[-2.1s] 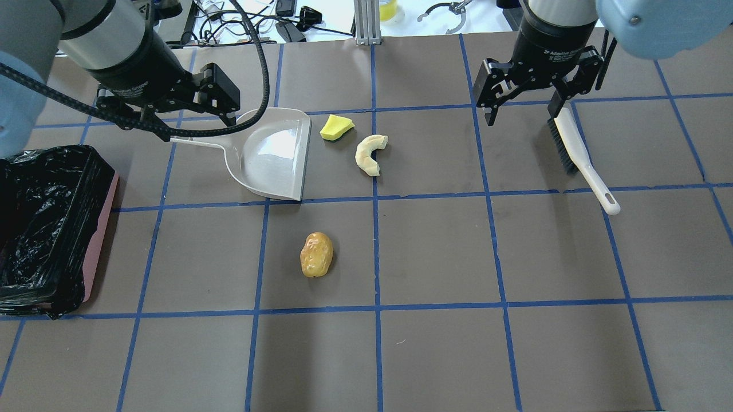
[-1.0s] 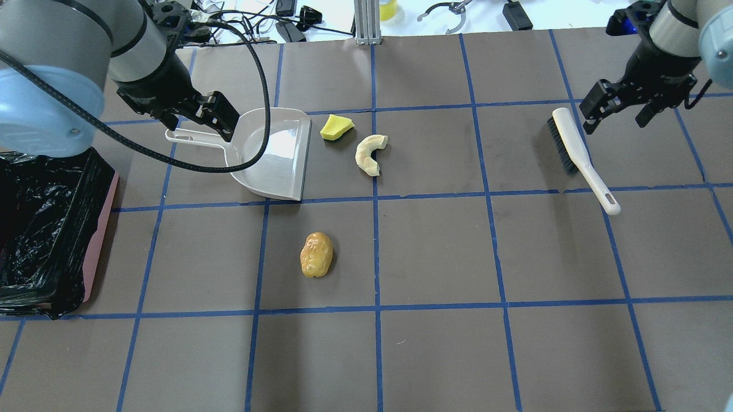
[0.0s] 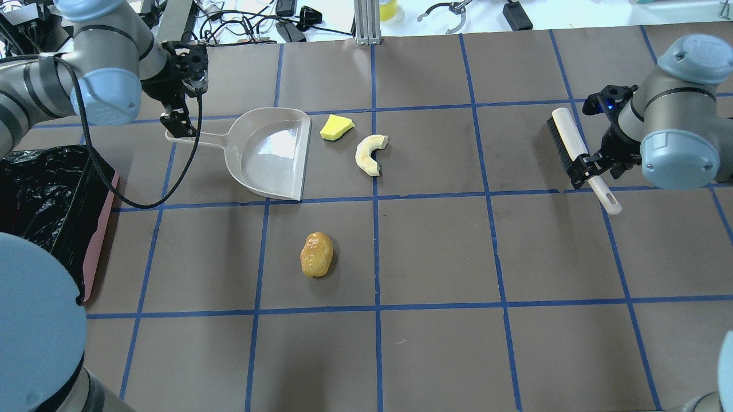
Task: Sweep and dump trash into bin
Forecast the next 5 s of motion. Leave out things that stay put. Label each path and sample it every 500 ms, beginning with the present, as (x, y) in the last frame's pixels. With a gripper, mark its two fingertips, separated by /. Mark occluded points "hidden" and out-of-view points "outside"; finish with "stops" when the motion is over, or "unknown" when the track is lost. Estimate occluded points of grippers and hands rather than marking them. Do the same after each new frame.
white brush with black bristles: (580, 156) (580, 156) (579, 156) (578, 156) (572, 155) (529, 148) (485, 142) (442, 137) (400, 136) (389, 139) (358, 143)
yellow sponge piece: (336, 127) (336, 127) (336, 127) (336, 127) (336, 127) (336, 127) (336, 127) (336, 127) (336, 127) (336, 127) (319, 130)
robot's left gripper: (197, 99)/(197, 135) (208, 114)/(201, 147) (199, 120)/(194, 152) (201, 124)/(197, 151) (203, 135)/(200, 153) stops
robot's right gripper: (575, 186)/(612, 176) (584, 190)/(619, 181) (585, 195)/(616, 187) (590, 194)/(607, 190) (593, 191)/(604, 188) (575, 175)/(588, 174) (499, 171)/(512, 171) (438, 174)/(450, 175) (395, 172)/(407, 172) (384, 177)/(395, 178) (345, 173)/(356, 175)

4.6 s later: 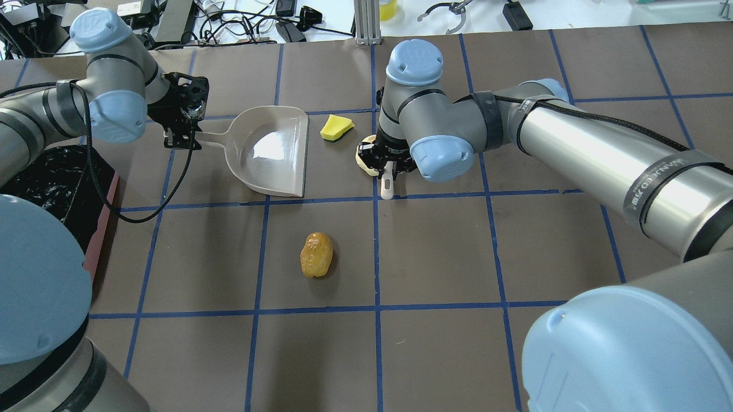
beige dustpan: (260, 149) (260, 148) (260, 148) (259, 148) (257, 148) (252, 154) (241, 178) (237, 210) (239, 231) (245, 246) (247, 247)
white brush with black bristles: (387, 140) (353, 144) (319, 148) (306, 148) (300, 147) (312, 145) (367, 152) (387, 213) (365, 262) (332, 284) (308, 282)
yellow sponge piece: (336, 127) (316, 131) (297, 134) (283, 136) (271, 138) (259, 146) (248, 171) (245, 201) (246, 222) (252, 238) (247, 240)
pale curved pastry piece: (369, 154) hidden hidden hidden hidden (280, 177) (274, 206) (271, 238) (272, 260) (276, 275) hidden
robot's left gripper: (201, 137)/(200, 149) (201, 136)/(199, 148) (202, 136)/(200, 147) (202, 135)/(200, 147) (201, 135)/(200, 147) (191, 137)/(189, 150) (178, 165)/(174, 178) (166, 194)/(162, 208) (173, 221)/(169, 235) (180, 235)/(176, 249) (182, 236)/(179, 251)
robot's right gripper: (380, 176)/(392, 178) (339, 173)/(350, 176) (305, 179)/(316, 182) (279, 189)/(291, 193) (266, 186)/(278, 190) (300, 177)/(313, 179) (362, 188)/(376, 189) (390, 251)/(404, 252) (361, 293)/(374, 294) (321, 313)/(335, 315) (287, 308)/(301, 311)

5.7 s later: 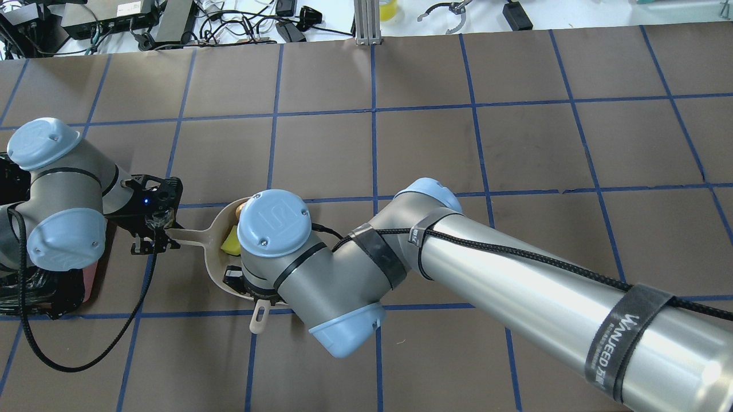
beige dustpan: (247, 246) (243, 234) (220, 217) (160, 190) (89, 175) (20, 187) (0, 208) hidden hidden hidden (2, 71)
white brush with black bristles: (276, 274) (341, 216) (415, 166) (507, 132) (575, 117) (596, 127) (593, 134) (591, 139) stops
yellow sponge piece: (237, 240) (234, 228) (212, 212) (152, 188) (80, 177) (16, 182) hidden hidden hidden (7, 200) (21, 220)
pale curved pastry piece: hidden hidden (234, 235) (175, 210) (105, 197) (42, 203) hidden hidden (46, 250) stops
golden-brown potato: (258, 213) (254, 201) (229, 184) (166, 156) (91, 141) (26, 145) hidden (28, 217) (49, 247) stops
robot's left gripper: (183, 233)/(179, 248) (179, 224)/(176, 238) (169, 207)/(167, 222) (113, 184)/(113, 199) (3, 191)/(4, 207) outside outside outside outside outside outside
robot's right gripper: (259, 297)/(273, 300) (309, 258)/(323, 260) (412, 196)/(426, 197) (527, 150)/(540, 149) (589, 151)/(601, 150) (606, 162)/(618, 163) (601, 169)/(613, 169) (598, 172)/(611, 173) (597, 174)/(609, 175) stops

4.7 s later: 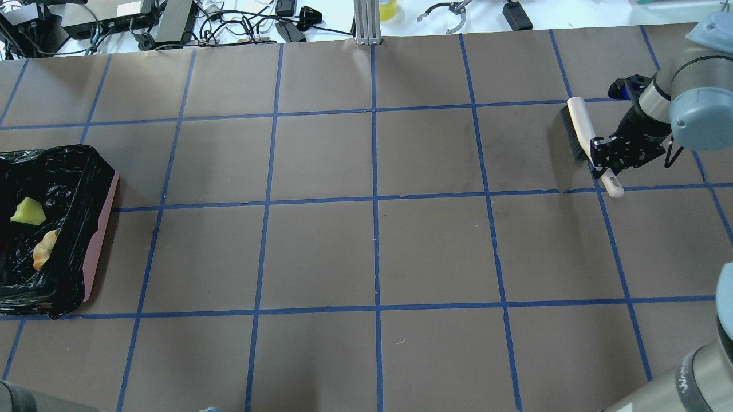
beige dustpan: hidden (21, 67) (131, 46) (184, 79) (236, 113) (263, 135) (266, 143) stops
yellow sponge piece: (29, 212) (17, 223) (17, 223) hidden hidden hidden hidden hidden (17, 223) stops
robot's left gripper: outside outside (50, 18)/(50, 36) (166, 76)/(167, 90) (193, 116)/(193, 129) (205, 132)/(204, 143) (208, 133)/(206, 145) (206, 135)/(204, 147) (209, 117)/(205, 148) (199, 91)/(205, 130) (157, 112)/(191, 144)
robot's right gripper: (595, 177)/(607, 177) (594, 177)/(607, 178) (586, 177)/(614, 178) (592, 158)/(629, 159) (584, 135)/(630, 135) (532, 121)/(587, 121) (509, 121)/(569, 118) (508, 137)/(568, 135) (507, 136)/(566, 133) (521, 127)/(583, 121) (521, 104)/(582, 98)

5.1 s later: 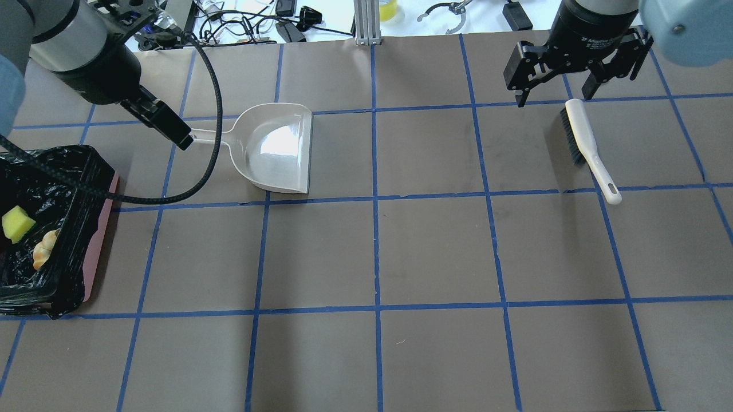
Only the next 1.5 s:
robot's left gripper: (148, 117)/(189, 144) (141, 130)/(198, 128) (179, 137)/(238, 133) (183, 141)/(241, 134)

